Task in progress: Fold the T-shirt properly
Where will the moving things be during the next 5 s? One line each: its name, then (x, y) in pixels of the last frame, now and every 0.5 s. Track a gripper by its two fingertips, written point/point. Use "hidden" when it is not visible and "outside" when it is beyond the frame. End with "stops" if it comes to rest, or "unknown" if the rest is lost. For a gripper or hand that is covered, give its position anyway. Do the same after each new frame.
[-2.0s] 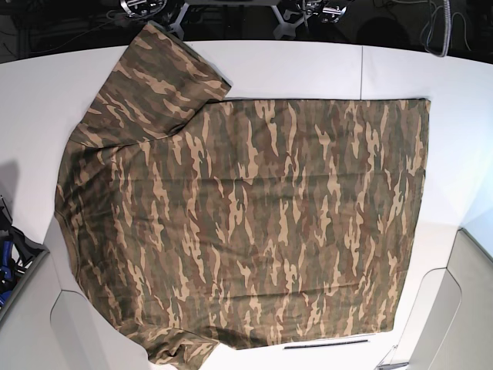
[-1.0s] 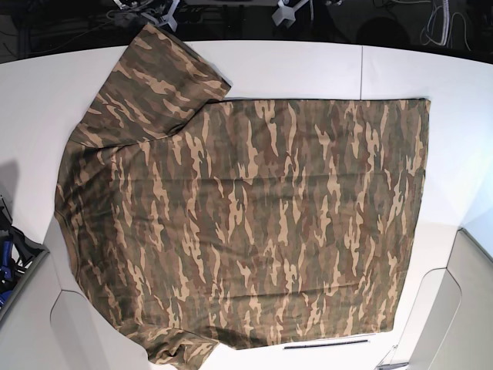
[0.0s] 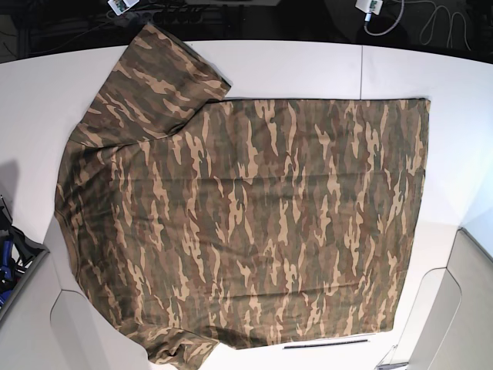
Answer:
camouflage T-shirt: (236, 210) (236, 210) (236, 210) (236, 210) (236, 210) (236, 210) (235, 210) (235, 210) (235, 201) (233, 194) (236, 226)
robot's left gripper: outside (378, 30)/(369, 28) (422, 59)/(406, 56) (439, 89)/(417, 83) (452, 107)/(431, 104) (432, 122)/(411, 121) (410, 118)/(389, 114) (399, 113)/(398, 113) (409, 107)/(408, 107) (409, 109)/(407, 108) (427, 173)/(426, 172)
robot's right gripper: outside (172, 18)/(172, 19) (104, 79)/(85, 85) (97, 75)/(80, 77) (151, 65)/(134, 67) (158, 80)/(142, 82) (158, 80)/(142, 82) (150, 78)/(150, 78) (131, 69)/(131, 69) (104, 66)/(103, 66) (81, 170)/(81, 170)

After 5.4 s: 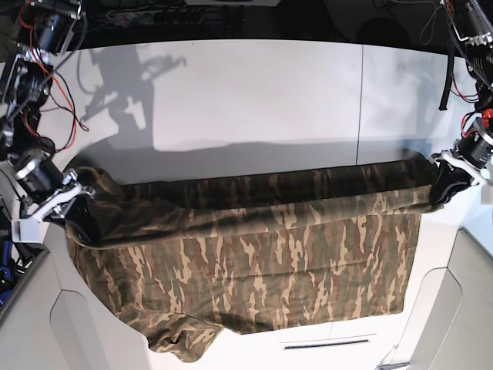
camouflage T-shirt: (237, 251) (238, 252) (238, 253) (237, 253) (237, 253) (237, 253) (233, 243) (229, 217) (227, 180) (226, 161) (226, 156)
robot's left gripper: (435, 203)/(434, 203) (410, 221)/(408, 220) (424, 218)/(405, 218) (442, 196)/(425, 203) (428, 190)/(408, 196) (400, 194)/(396, 194) (412, 201)/(410, 201) (407, 158)/(405, 158) (410, 116)/(408, 115) (406, 97)/(404, 97) (411, 92)/(398, 88)
robot's right gripper: (91, 238)/(91, 238) (115, 258)/(115, 258) (118, 243)/(104, 240) (60, 223)/(45, 212) (68, 208)/(52, 196) (85, 207)/(78, 202) (73, 213)/(72, 212) (67, 157)/(65, 156) (52, 114)/(51, 114) (52, 85)/(51, 84) (38, 90)/(27, 86)

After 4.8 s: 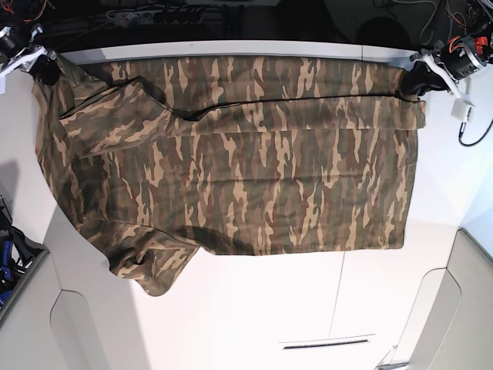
camouflage T-shirt: (226, 156) (226, 156) (226, 156) (226, 156) (226, 156) (226, 156) (226, 156) (226, 156) (226, 154) (227, 148) (223, 134)
robot's left gripper: (407, 93)/(400, 90) (451, 117)/(438, 114) (478, 173)/(461, 172) (441, 223)/(423, 221) (415, 225)/(399, 228) (398, 227)/(383, 230) (398, 226)/(382, 229) (396, 225)/(384, 227) (398, 230)/(397, 230) (400, 221)/(399, 221) (403, 181)/(402, 181)
robot's right gripper: (52, 81)/(47, 80) outside outside (38, 243)/(27, 236) (67, 230)/(56, 223) (75, 230)/(63, 223) (68, 223)/(56, 216) (107, 226)/(99, 224) (102, 232)/(101, 232) (84, 229)/(83, 229) (59, 205)/(58, 205)

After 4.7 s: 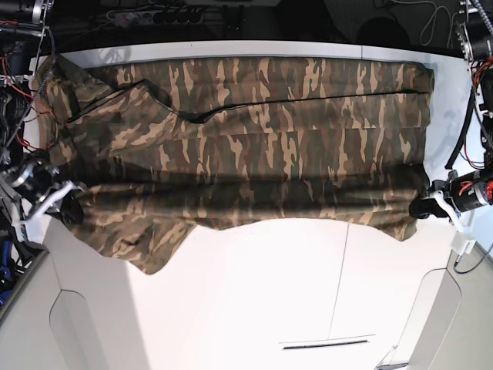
camouflage T-shirt: (228, 146) (220, 126) (218, 118) (219, 118) (219, 117) (220, 117) (220, 115) (221, 110) (223, 105) stops
robot's left gripper: (411, 216)/(410, 215) (398, 160)/(397, 159) (395, 143)/(393, 142) (395, 144)/(393, 143) (392, 144)/(391, 144) (392, 144)/(391, 144) (390, 142)/(389, 141) (389, 129)/(388, 128) (403, 136)/(397, 132) (448, 131)/(434, 125) (433, 123)/(414, 119)
robot's right gripper: (78, 222)/(77, 222) (54, 182)/(53, 182) (66, 152)/(62, 151) (47, 207)/(35, 203) (109, 206)/(95, 204) (129, 206)/(128, 206) (80, 201)/(79, 201) (61, 119)/(60, 119) (65, 117)/(48, 115) (24, 143)/(24, 143) (76, 116)/(76, 116)

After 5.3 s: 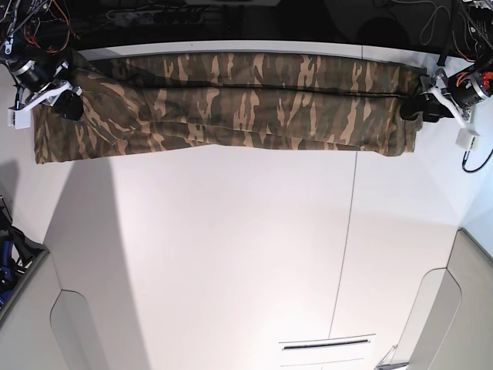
camouflage T-shirt: (223, 103) (226, 106) (242, 116) (241, 120) (226, 115) (222, 114) (223, 115) (224, 115) (201, 124) (169, 136) (180, 137)
robot's left gripper: (419, 119)/(399, 114) (389, 112)/(387, 111) (416, 145)/(413, 144) (429, 167)/(426, 166) (332, 151)/(330, 149) (279, 141)/(259, 116) (267, 138)/(247, 113) (268, 136)/(248, 111) (326, 168)/(302, 149) (324, 133)/(301, 117) (267, 120)/(244, 102)
robot's right gripper: (77, 117)/(77, 117) (79, 121)/(79, 121) (65, 143)/(60, 141) (60, 141)/(55, 138) (60, 140)/(55, 138) (71, 127)/(54, 120) (116, 108)/(96, 106) (146, 107)/(129, 107) (106, 127)/(104, 127) (45, 198)/(43, 198) (157, 182)/(154, 184)

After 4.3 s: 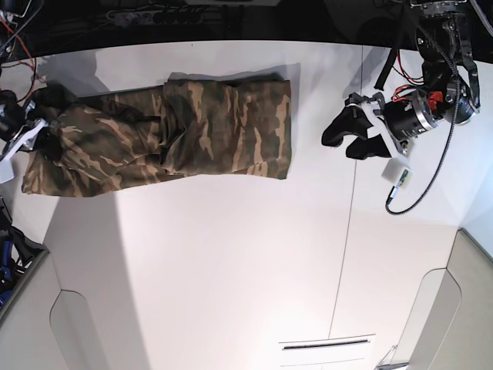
camouflage T-shirt: (164, 135) (176, 137) (187, 138) (190, 139) (190, 139) (193, 135) (226, 154) (246, 151) (252, 147) (258, 146) (270, 142)
robot's left gripper: (346, 155)/(322, 140) (280, 122)/(258, 104) (284, 128)/(260, 112) (312, 140)/(295, 128) (228, 102)/(226, 99) (196, 79)/(195, 76) (259, 146)/(257, 144) (285, 188)/(283, 186) (307, 158)/(304, 156) (296, 179)/(294, 178) (295, 194)/(293, 193)
robot's right gripper: (56, 159)/(54, 159) (94, 213)/(91, 215) (235, 121)/(214, 145) (233, 164)/(208, 187) (163, 238)/(163, 239) (178, 218)/(177, 218) (175, 197)/(174, 197) (197, 139)/(197, 139) (177, 158)/(176, 158) (211, 124)/(211, 124) (227, 110)/(227, 111)

